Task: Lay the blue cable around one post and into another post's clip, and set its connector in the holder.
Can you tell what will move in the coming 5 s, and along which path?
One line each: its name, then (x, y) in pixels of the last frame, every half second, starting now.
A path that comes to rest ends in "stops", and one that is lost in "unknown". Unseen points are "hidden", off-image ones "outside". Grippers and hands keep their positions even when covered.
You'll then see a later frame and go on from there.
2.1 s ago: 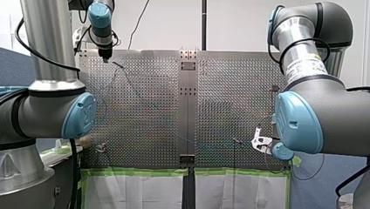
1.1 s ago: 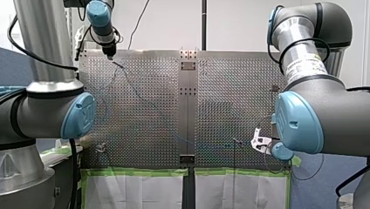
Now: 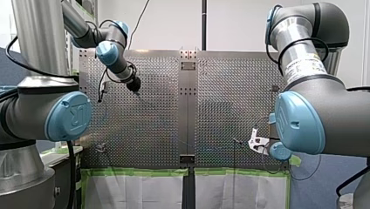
robot's left gripper: (139, 88) (142, 110) (144, 131) (153, 140) (176, 139) (194, 137) (208, 136) (217, 135) (216, 138) (212, 148) (211, 156)
robot's right gripper: (268, 145) (267, 145) (267, 145) (266, 145) (266, 145) (266, 146) (269, 153) stops

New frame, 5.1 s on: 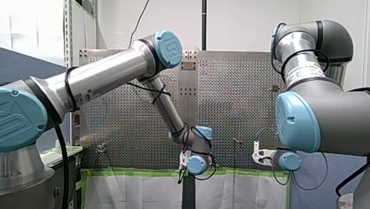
robot's left gripper: (211, 160) (207, 175) (209, 163) (209, 157) (207, 154) (205, 155) (207, 154) (208, 155) stops

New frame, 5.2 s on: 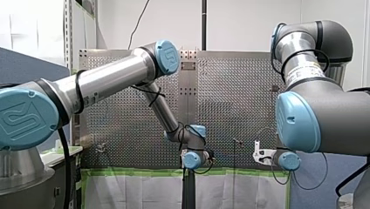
robot's left gripper: (212, 155) (213, 155) (214, 155) (216, 156) (216, 155) (216, 155) (220, 151) (223, 147) (231, 143) (233, 147) (233, 148)
robot's right gripper: (269, 155) (270, 155) (272, 155) (272, 155) (272, 155) (272, 155) (271, 155) (271, 151) (271, 149) (276, 147) (280, 145)

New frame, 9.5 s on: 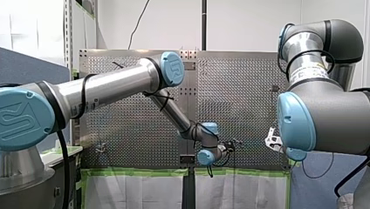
robot's left gripper: (234, 146) (231, 146) (228, 145) (225, 146) (227, 150) (228, 143) (233, 146) (232, 149) (230, 148) (228, 148) (225, 148)

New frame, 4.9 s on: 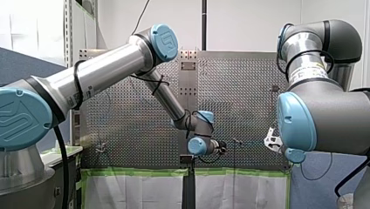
robot's left gripper: (225, 148) (225, 148) (224, 148) (224, 148) (223, 144) (217, 130) (202, 117) (197, 109) (190, 104) (184, 100) (177, 96)

